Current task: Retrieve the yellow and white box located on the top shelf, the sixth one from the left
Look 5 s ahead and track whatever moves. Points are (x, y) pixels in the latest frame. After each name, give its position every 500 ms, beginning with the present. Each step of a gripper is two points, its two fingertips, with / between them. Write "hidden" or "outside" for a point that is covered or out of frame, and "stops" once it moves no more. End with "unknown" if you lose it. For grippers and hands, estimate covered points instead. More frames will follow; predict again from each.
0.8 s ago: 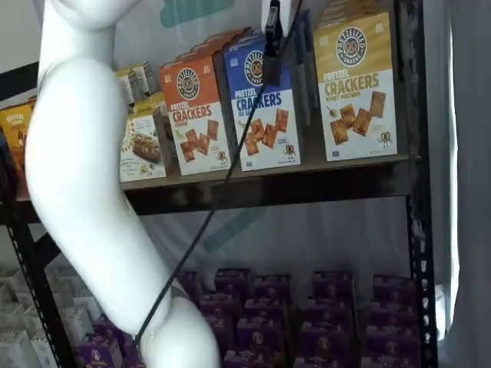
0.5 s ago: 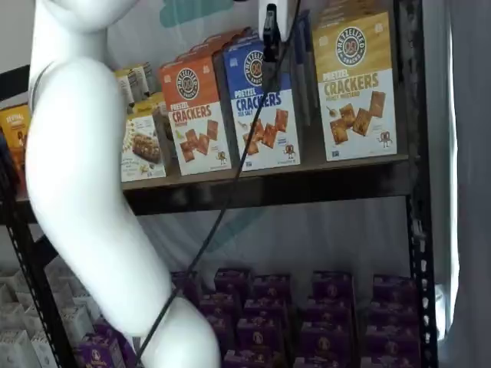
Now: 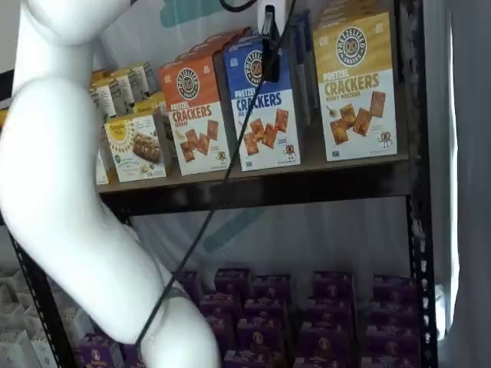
black robot gripper: (270, 81)/(273, 80) (285, 63)/(288, 65) (299, 49)/(302, 53) (314, 49)/(315, 53) (322, 50)/(322, 53) (327, 56)/(327, 58) (328, 60)/(328, 61) stops

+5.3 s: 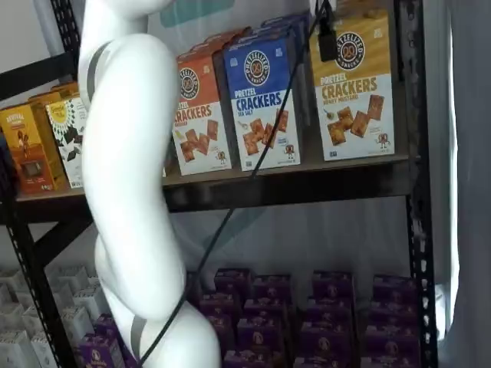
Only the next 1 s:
yellow and white pretzel cracker box: (354, 89) (350, 87) (338, 97)
black robot gripper: (328, 60)/(329, 61) (325, 57)/(326, 57) (310, 65)/(312, 66)

